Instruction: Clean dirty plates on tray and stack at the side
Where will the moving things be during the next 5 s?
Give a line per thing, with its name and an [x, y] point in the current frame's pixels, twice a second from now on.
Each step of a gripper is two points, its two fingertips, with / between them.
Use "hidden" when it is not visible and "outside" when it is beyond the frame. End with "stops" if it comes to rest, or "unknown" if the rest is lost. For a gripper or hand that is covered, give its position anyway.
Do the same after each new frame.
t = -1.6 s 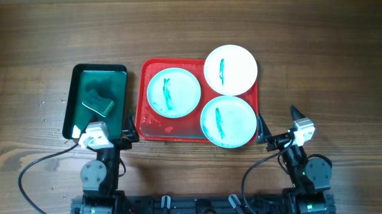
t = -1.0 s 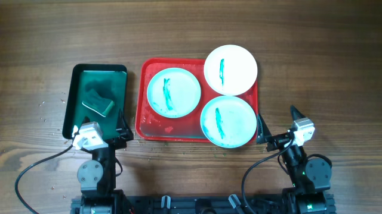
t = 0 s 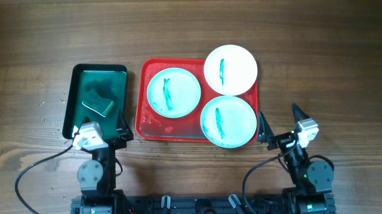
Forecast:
green sponge: [98, 103] [98, 103] [98, 103] [98, 103] [98, 103] [98, 103] [98, 103] [100, 103] [103, 102] [106, 98] [129, 96]
pale green plate: [174, 93] [174, 93] [174, 93] [174, 93] [174, 93] [173, 93] [170, 95] [167, 95] [165, 95] [163, 97] [168, 95]
robot's left gripper: [88, 117]/[119, 110] [86, 116]/[117, 109] [76, 89]/[110, 80] [106, 77]/[133, 63] [102, 94]/[126, 77] [97, 93]/[119, 78] [87, 108]/[103, 93] [94, 104]/[99, 98] [95, 103]/[100, 98] [100, 94]/[100, 94] [134, 88]/[134, 88]
robot's right gripper: [261, 112]/[292, 104] [263, 109]/[294, 101] [257, 80]/[290, 65] [233, 56]/[255, 49] [200, 75]/[217, 73] [197, 92]/[205, 91] [196, 93]/[196, 93] [191, 90]/[192, 90] [190, 90]/[190, 90] [190, 90]/[190, 90] [194, 93]/[194, 93]

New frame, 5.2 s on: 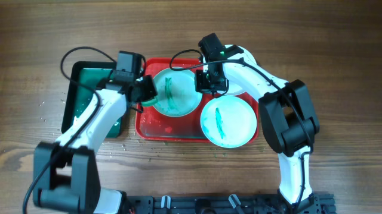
green sponge: [148, 98] [154, 96] [161, 95] [167, 93] [168, 90] [168, 91] [168, 93] [170, 93] [167, 99] [146, 80] [127, 54]
pale green plate: [176, 92] [176, 92] [175, 92] [175, 92] [171, 95] [170, 96] [170, 97] [169, 96] [169, 98] [168, 101] [173, 89]
robot's left gripper: [148, 90]/[149, 90] [163, 87]/[163, 87] [177, 84]/[177, 84] [168, 91]/[168, 91] [168, 82]/[168, 82] [188, 110]/[188, 110] [165, 88]/[166, 88] [189, 99]/[189, 99] [156, 98]/[156, 98] [133, 47]/[133, 47] [126, 48]/[126, 48]
robot's right gripper: [201, 91]/[201, 91] [200, 91]/[201, 91] [200, 89]/[201, 89] [198, 91]/[198, 91] [196, 90]/[196, 90] [193, 92]/[194, 92] [193, 90]/[193, 90] [193, 91]/[193, 91] [192, 91]/[192, 91] [190, 96]/[194, 96] [201, 85]/[201, 85]

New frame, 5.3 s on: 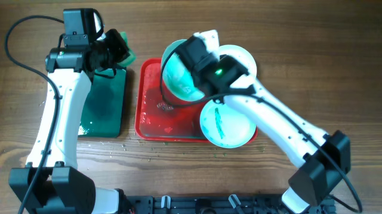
green sponge: [125, 51] [124, 51] [124, 52] [124, 54] [127, 59] [139, 73] [153, 85] [166, 97] [162, 92] [145, 75] [129, 58]
pale green plate: [186, 71] [188, 61] [182, 72] [172, 93] [170, 97] [171, 93] [174, 92] [177, 91] [177, 91] [174, 90] [171, 90]
robot's left gripper: [123, 46]/[123, 46] [123, 47]/[123, 47] [123, 48]/[123, 48] [123, 49]/[123, 49] [124, 53]/[124, 53] [148, 74]/[148, 74] [161, 87]/[161, 87] [170, 100]/[170, 100] [161, 93]/[162, 93] [171, 91]/[171, 91] [144, 56]/[144, 56]
robot's right gripper: [214, 64]/[214, 64] [207, 63]/[207, 63] [201, 66]/[201, 66] [192, 93]/[199, 92] [188, 87]/[194, 84] [199, 89]/[199, 89] [200, 87]/[200, 87] [202, 86]/[202, 86] [201, 85]/[202, 85] [203, 84]/[203, 84] [198, 87]/[198, 87]

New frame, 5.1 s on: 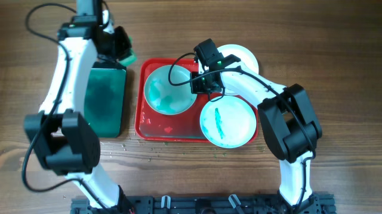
green sponge: [126, 54] [122, 60] [122, 65] [128, 65] [133, 63] [137, 61] [139, 60] stops
pale green plate: [171, 90] [178, 77] [187, 58] [175, 83] [227, 87] [278, 90] [289, 92] stops
light blue plate: [228, 121] [228, 121] [228, 121] [228, 121] [228, 121] [228, 121] [228, 121] [228, 121] [227, 122] [214, 119] [183, 104]
robot's left gripper: [129, 49]/[129, 49] [124, 60]/[124, 60] [124, 59]/[124, 59] [130, 59]/[130, 59] [136, 55]/[136, 55] [139, 53]/[139, 53] stops
robot's right gripper: [196, 89]/[196, 89] [191, 72]/[192, 72] [203, 58]/[203, 58] [193, 78]/[193, 78] [313, 61]/[313, 61] [310, 102]/[313, 106] [264, 96]/[274, 99] [254, 121]/[261, 122] [250, 121]/[256, 121] [244, 123]/[244, 123] [204, 103]/[204, 103]

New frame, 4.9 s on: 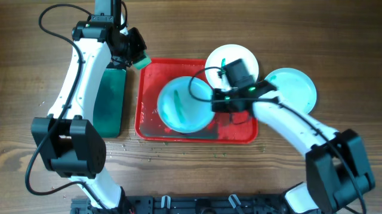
green sponge: [141, 59] [142, 63] [145, 71] [149, 87] [165, 96] [169, 98] [158, 98] [170, 104] [168, 112] [175, 113] [171, 104]
light blue plate: [186, 104] [175, 105] [170, 104] [172, 99] [173, 97] [174, 97] [169, 100] stops
robot's left gripper: [141, 52]/[142, 52] [142, 57]/[142, 57] [146, 61]/[147, 61] [149, 82]/[149, 82] [170, 89]/[170, 89] [171, 87]/[172, 87] [162, 93]/[162, 93] [166, 98]/[166, 98] [170, 110]/[170, 110] [167, 105]/[167, 105] [162, 99]/[162, 99]
robot's right gripper: [212, 103]/[212, 103] [195, 103]/[203, 104] [190, 101]/[193, 101] [197, 100]/[197, 100] [199, 99]/[199, 99] [199, 99]/[199, 99] [194, 101]/[194, 101] stops

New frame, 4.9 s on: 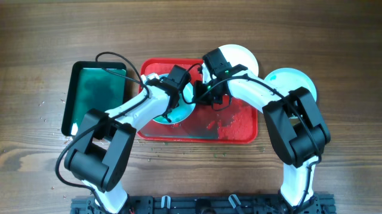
green sponge: [171, 106] [168, 96] [155, 79] [141, 69] [135, 66] [135, 66] [135, 66] [135, 66] [135, 67] [135, 67] [150, 78]
light blue plate: [169, 99] [169, 102] [168, 103] [166, 106] [183, 96] [187, 87] [180, 91] [173, 94] [171, 103] [170, 105] [171, 93]
robot's left gripper: [157, 105]/[158, 105] [161, 90]/[161, 89] [163, 96]/[163, 96] [137, 61]/[137, 61] [136, 61]/[136, 61] [136, 61]/[136, 61] [136, 61]/[136, 61] [136, 62]/[136, 62] [136, 63]/[136, 62] [136, 63]/[136, 63] [153, 75]/[153, 75]
robot's right gripper: [193, 101]/[194, 101] [193, 101]/[193, 101] [192, 103]/[192, 103] [189, 101]/[190, 101] [210, 89]/[210, 89] [214, 71]/[214, 70] [211, 68]/[211, 68] [201, 78]/[201, 78] [189, 91]/[197, 88] [187, 90]/[189, 88] [198, 93]/[198, 93]

